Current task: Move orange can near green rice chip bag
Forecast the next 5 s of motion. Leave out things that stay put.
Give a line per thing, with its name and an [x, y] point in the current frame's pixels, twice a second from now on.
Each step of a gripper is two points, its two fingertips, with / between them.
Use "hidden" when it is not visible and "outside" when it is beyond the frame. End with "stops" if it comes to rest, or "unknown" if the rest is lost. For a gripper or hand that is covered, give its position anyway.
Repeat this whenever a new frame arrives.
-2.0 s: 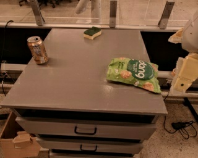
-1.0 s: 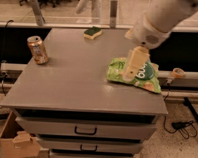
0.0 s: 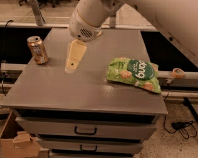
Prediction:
orange can: [38, 50] [38, 50] [38, 50] [38, 50] [38, 50] [37, 50] [41, 47] [46, 41] [55, 35] [65, 29] [84, 18]
robot gripper: [69, 72]/[70, 29] [61, 69]/[64, 29] [53, 66]/[57, 29] [43, 62]/[51, 30] [32, 60]/[44, 32] [28, 56]/[36, 40] [30, 52]/[36, 40] [36, 45]/[42, 34] [45, 39]/[50, 28] [55, 33]/[60, 23] [74, 23]/[79, 13]

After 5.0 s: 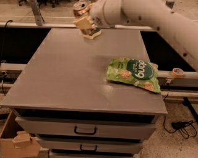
orange can: [84, 18] [103, 16] [120, 22] [126, 32] [129, 41] [130, 46] [129, 48] [127, 48] stops
robot gripper: [74, 23]/[79, 13] [93, 20]/[98, 10] [110, 26]/[115, 16] [117, 35]/[121, 26] [120, 43]/[124, 34] [121, 47]/[125, 39] [120, 49]/[125, 40] [116, 53]/[128, 40] [114, 56]/[137, 38] [132, 43]/[165, 19] [157, 15]/[192, 0]

